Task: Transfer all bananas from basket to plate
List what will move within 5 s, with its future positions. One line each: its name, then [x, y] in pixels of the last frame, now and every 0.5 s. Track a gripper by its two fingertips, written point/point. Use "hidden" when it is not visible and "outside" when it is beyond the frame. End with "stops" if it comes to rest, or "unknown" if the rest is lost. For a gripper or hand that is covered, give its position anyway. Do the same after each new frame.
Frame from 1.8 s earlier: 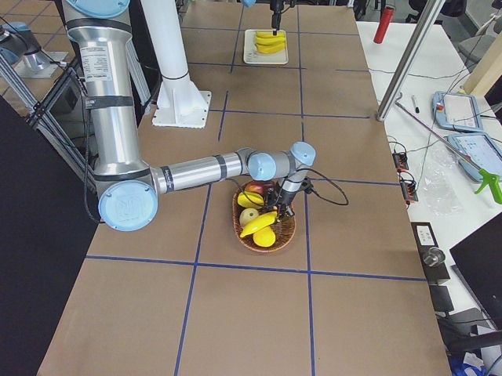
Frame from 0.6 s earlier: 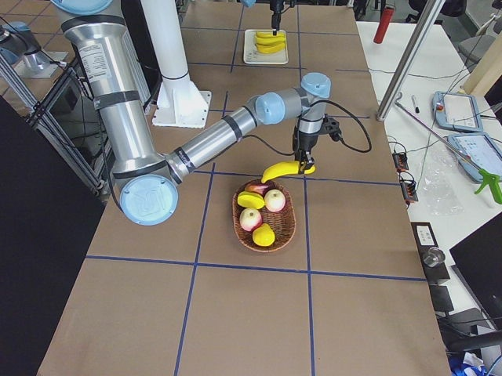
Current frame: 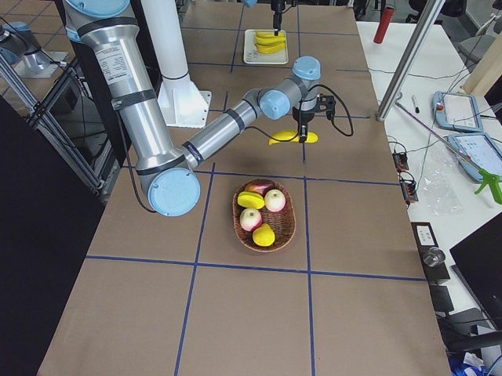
yellow banana: [293, 137] [295, 119] [294, 102] [286, 90] [282, 83] [278, 76] [274, 70] [273, 68] stops
robot's left gripper: [278, 30]/[276, 35] [281, 30]/[279, 34] [281, 33]/[280, 33] [279, 42]/[275, 39] [276, 49]/[270, 43] [271, 56]/[263, 51] [264, 63]/[256, 58] [261, 67]/[253, 62] stops
robot's right gripper: [301, 133]/[302, 142] [301, 115]/[300, 124] [302, 97]/[299, 106] [295, 85]/[293, 93] [287, 74]/[284, 83] [281, 68]/[279, 77] [281, 65]/[278, 74] [280, 63]/[278, 72] stops

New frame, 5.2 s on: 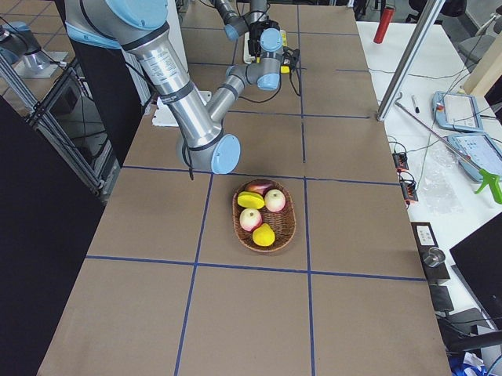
yellow banana: [271, 65] [271, 66] [269, 59] [266, 50] [268, 49] [269, 48] [271, 48] [271, 49] [271, 51] stops
robot's left gripper: [259, 68]/[254, 65] [258, 68]/[255, 66] [260, 68]/[256, 65] [269, 63]/[267, 62] [275, 53]/[274, 54] [271, 47]/[271, 50] [270, 44]/[271, 47] [269, 47]/[269, 50] [267, 51]/[267, 54] [265, 53]/[265, 57] [264, 52]/[264, 57]
robot's right gripper: [278, 62]/[275, 71] [278, 62]/[276, 71] [281, 56]/[276, 75] [287, 64]/[282, 82] [290, 80]/[287, 97] [294, 95]/[292, 111] [293, 103]/[292, 118] stops

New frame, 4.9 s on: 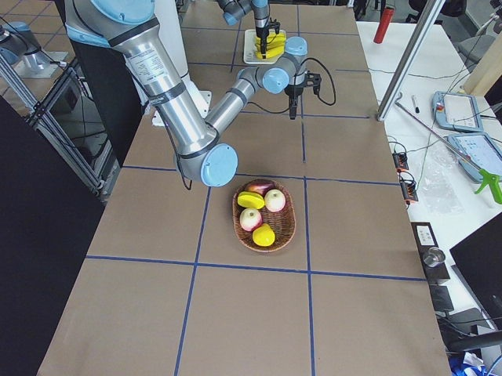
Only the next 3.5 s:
robot's left gripper: [265, 53]/[264, 57] [262, 46]/[261, 53] [270, 24]/[267, 30] [273, 0]/[269, 7] outside stops
robot's right gripper: [293, 103]/[292, 118] [295, 102]/[294, 118] [302, 118]/[304, 136] [300, 160]/[307, 179] [286, 202]/[296, 225] [269, 226]/[275, 252] stops

